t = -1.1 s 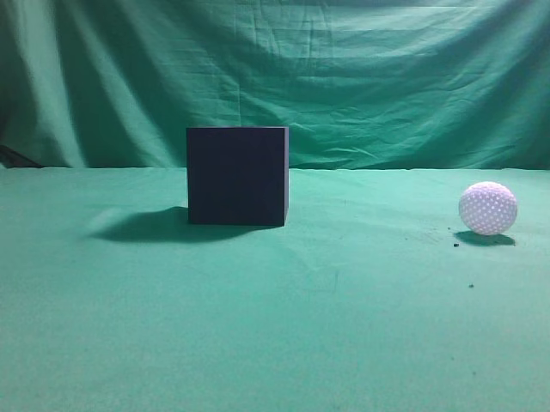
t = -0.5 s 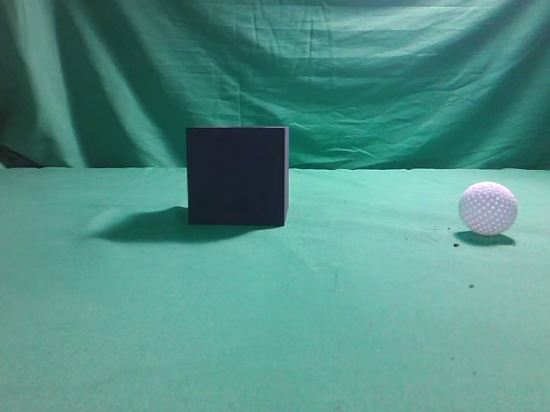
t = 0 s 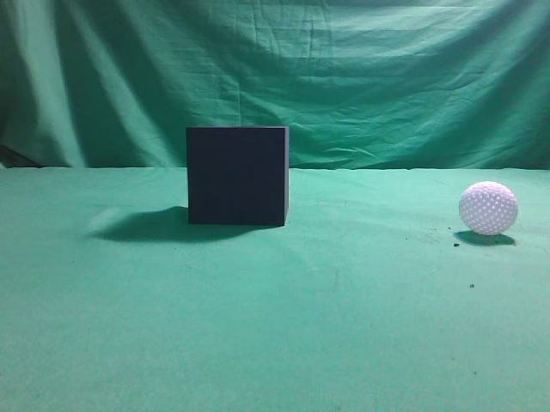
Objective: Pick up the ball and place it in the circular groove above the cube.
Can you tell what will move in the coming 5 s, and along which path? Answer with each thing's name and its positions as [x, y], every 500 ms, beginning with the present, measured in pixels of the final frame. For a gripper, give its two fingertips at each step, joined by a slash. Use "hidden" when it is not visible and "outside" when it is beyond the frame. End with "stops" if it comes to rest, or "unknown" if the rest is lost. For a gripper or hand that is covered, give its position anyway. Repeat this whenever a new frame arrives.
white dimpled ball: [488, 209] [488, 209] [488, 209] [488, 209] [488, 209] [489, 209] [480, 191] [407, 105] [258, 16] [246, 82] [243, 126]
robot's right gripper: outside outside outside [548, 57]/[548, 57] [462, 157]/[511, 152] [447, 204]/[496, 195] [461, 222]/[487, 216] [388, 100]/[413, 101] [216, 20]/[244, 28] [221, 111]/[246, 112] [207, 79]/[251, 83]

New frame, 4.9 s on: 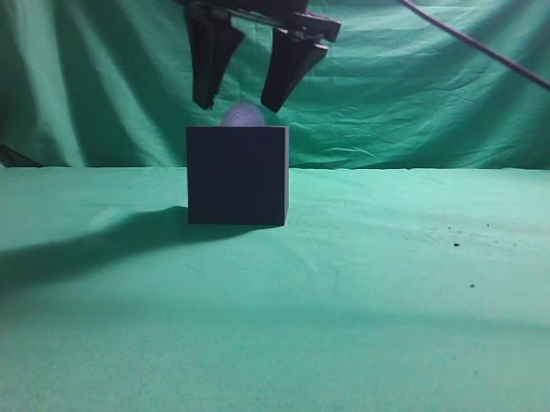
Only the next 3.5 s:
robot's right gripper: [210, 103]/[254, 104] outside outside outside stops

